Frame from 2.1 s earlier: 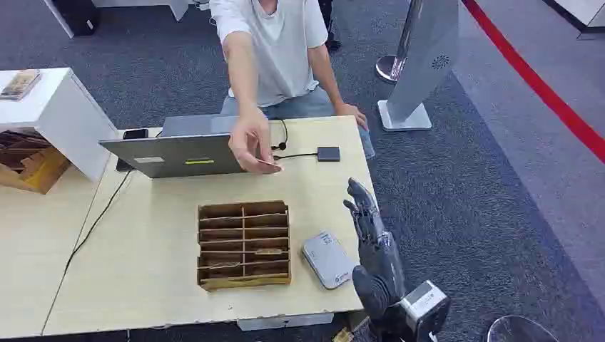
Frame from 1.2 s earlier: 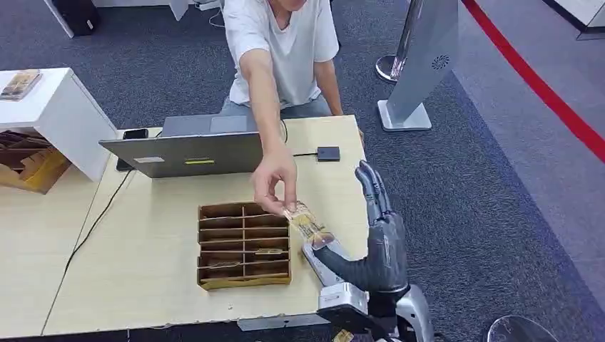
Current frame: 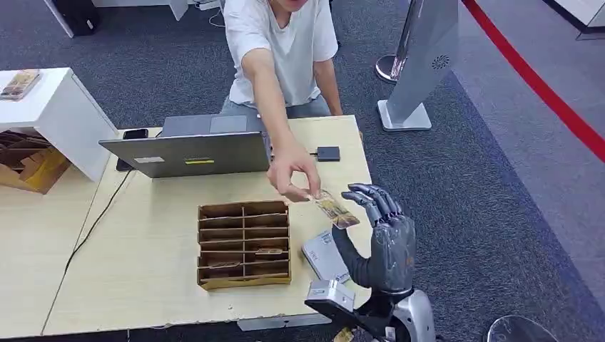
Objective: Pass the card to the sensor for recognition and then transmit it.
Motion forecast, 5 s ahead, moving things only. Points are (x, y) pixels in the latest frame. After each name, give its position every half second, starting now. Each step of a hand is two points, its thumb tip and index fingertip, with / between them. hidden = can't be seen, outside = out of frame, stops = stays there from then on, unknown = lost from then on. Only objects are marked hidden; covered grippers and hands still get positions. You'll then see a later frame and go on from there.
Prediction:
yellow printed card: (335, 210) (337, 211) (327, 218) (318, 229) (317, 237) (317, 244) (320, 248) (324, 252) (328, 256) stops
robot hand: (337, 228)/(343, 195) (345, 218)/(343, 203) (337, 222)/(335, 208) (329, 230)/(326, 216) (326, 237)/(325, 224) (325, 244)/(327, 231) (327, 248)/(329, 235) (331, 251)/(333, 238) (335, 256)/(337, 242) stops
human hand on the left: (316, 194)/(309, 198) (318, 114)/(318, 127) (245, 108)/(236, 122) (226, 109)/(218, 124) (226, 109)/(217, 123) (225, 109)/(216, 123) (227, 109)/(218, 123) (229, 110)/(220, 122) (230, 111)/(220, 122) (228, 108)/(221, 121) (228, 106)/(222, 120)
human hand on the right: (344, 124)/(360, 140) outside (330, 117)/(344, 125) (335, 115)/(354, 122) (330, 115)/(346, 122) (321, 116)/(333, 123) (314, 155)/(332, 161) (306, 220)/(335, 223) (313, 241)/(339, 244) (324, 160)/(347, 166) (329, 109)/(345, 117)

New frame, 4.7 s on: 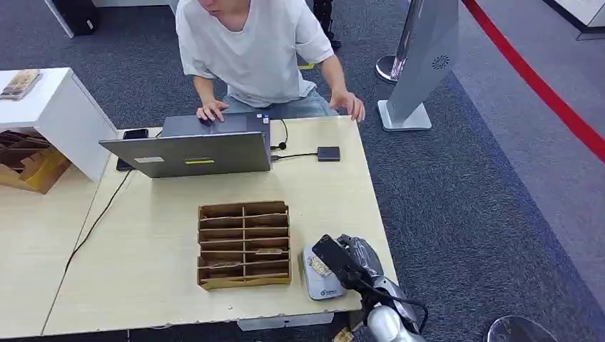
yellow printed card: (330, 260) (331, 257) (332, 255) (334, 251) (338, 239) (342, 227) (349, 217) (355, 212) (349, 211) (334, 212) (311, 203)
robot hand: (337, 256)/(338, 242) (337, 254)/(335, 241) (337, 252)/(333, 240) (337, 249)/(334, 236) (340, 240)/(338, 228) (343, 231)/(342, 220) (351, 221)/(353, 210) (360, 214)/(363, 202) (360, 214)/(361, 201) (348, 215)/(347, 202) (325, 205)/(321, 192)
human hand on the right: (332, 106)/(351, 114) (327, 112)/(342, 119) (324, 116)/(335, 123) (321, 116)/(333, 123) (321, 116)/(332, 123) (320, 116)/(331, 123) (320, 116)/(331, 123) (320, 116)/(331, 123) (320, 116)/(331, 123) (323, 100)/(339, 108) (310, 110)/(317, 125)

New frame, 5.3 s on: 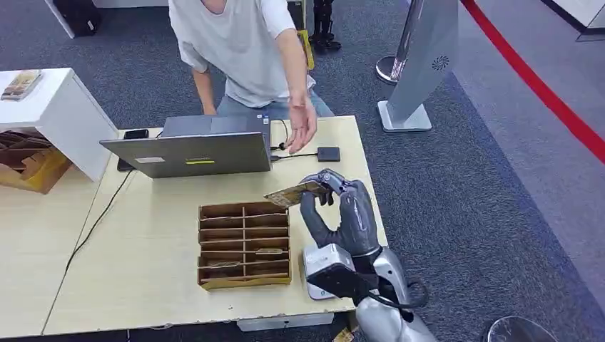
yellow printed card: (295, 194) (279, 174) (278, 156) (284, 152) (277, 126) (266, 95) (272, 92) (280, 85) (285, 94) (294, 104) (291, 100)
robot hand: (308, 196)/(303, 182) (287, 176)/(285, 162) (285, 163)/(285, 148) (280, 178)/(282, 125) (275, 183)/(278, 122) (271, 187)/(273, 124) (251, 212)/(268, 138) (236, 248)/(256, 168) (233, 268)/(248, 192) (237, 282)/(245, 209) (244, 285)/(242, 220)
human hand on the left: (216, 115)/(210, 123) outside outside outside outside (264, 89)/(271, 107) (272, 86)/(278, 101) (280, 79)/(285, 92) (284, 90)/(291, 102) (292, 101)/(304, 113) (288, 96)/(297, 108)
human hand on the right: (294, 130)/(289, 152) (275, 162)/(275, 197) (257, 154)/(251, 179) (271, 155)/(276, 170) (271, 128)/(275, 141) (268, 95)/(267, 107) (270, 89)/(272, 100) (279, 80)/(281, 92) (283, 90)/(285, 100) (296, 98)/(299, 110) (290, 95)/(296, 106)

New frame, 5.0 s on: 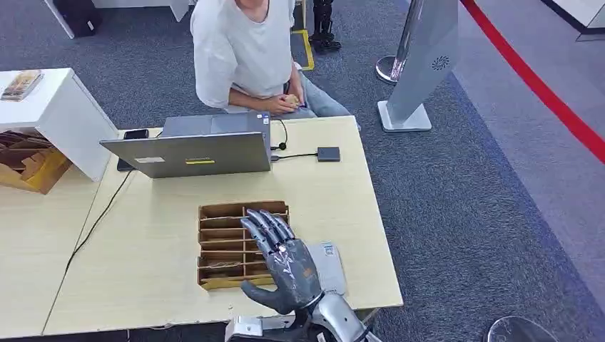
yellow printed card: (291, 100) (274, 104) hidden hidden (276, 101) (274, 99) (276, 97) (280, 98) (286, 99) (285, 100) (282, 102)
robot hand: (244, 285)/(242, 220) (249, 287)/(238, 227) (250, 284)/(236, 231) (252, 280)/(234, 236) (252, 278)/(237, 242) (255, 273)/(240, 237) (260, 267)/(245, 227) (262, 266)/(248, 229) (263, 264)/(250, 229) (265, 263)/(253, 229) (266, 263)/(257, 232)
human hand on the left: (288, 96)/(297, 108) (270, 100)/(275, 111) (278, 107)/(285, 114) (283, 110)/(292, 116) (277, 98)/(285, 111) (274, 92)/(281, 108) (274, 92)/(281, 107) (276, 91)/(284, 110) (282, 94)/(291, 109) (282, 95)/(292, 109) (279, 94)/(287, 107)
human hand on the right: (290, 95)/(296, 106) (277, 102)/(274, 111) (286, 106)/(286, 115) (292, 107)/(294, 116) (283, 101)/(285, 111) (277, 96)/(279, 108) (279, 95)/(280, 108) (285, 96)/(286, 108) (289, 96)/(293, 108) (286, 96)/(290, 108) (283, 98)/(285, 111)

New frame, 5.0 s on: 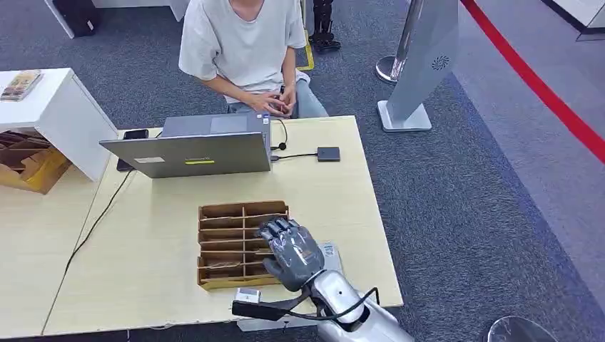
brown printed card: (269, 253) (269, 253) (269, 253) (269, 253) (269, 253) (271, 255) (269, 254) (267, 252) (260, 252) (261, 247) (266, 233)
robot hand: (266, 263)/(257, 232) (268, 265)/(259, 233) (269, 265)/(261, 235) (269, 264)/(262, 238) (270, 263)/(262, 238) (270, 260)/(268, 248) (268, 258)/(265, 247) (265, 256)/(263, 246) (260, 256)/(259, 247) (264, 250)/(262, 242) (268, 237)/(267, 228)
human hand on the left: (279, 94)/(287, 107) (280, 96)/(288, 108) (280, 96)/(289, 108) (281, 95)/(290, 108) (281, 96)/(292, 107) (281, 96)/(291, 108) (281, 96)/(291, 108) (281, 96)/(291, 108) (281, 95)/(291, 107) (285, 81)/(288, 90) (270, 98)/(274, 124)

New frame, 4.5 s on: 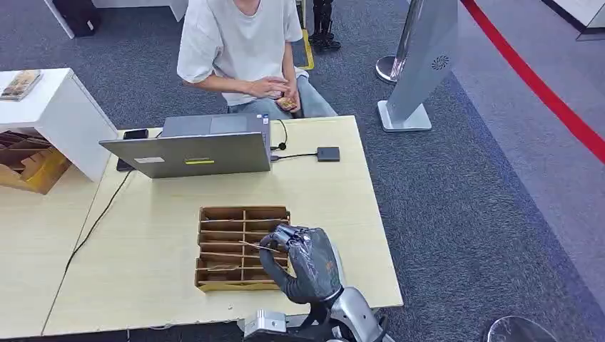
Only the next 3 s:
brown printed card: (261, 247) (266, 233) (272, 218) (284, 200) (291, 184) (278, 177) (269, 173)
robot hand: (264, 250)/(262, 242) (268, 237)/(267, 228) (274, 222)/(272, 213) (282, 203)/(281, 193) (288, 190)/(288, 173) (280, 197)/(287, 151) (276, 202)/(286, 137)
human hand on the left: (285, 81)/(288, 90) (270, 98)/(274, 124) (261, 114)/(266, 153) (279, 131)/(279, 164) (291, 145)/(286, 173) (279, 150)/(266, 172) (271, 152)/(254, 171)

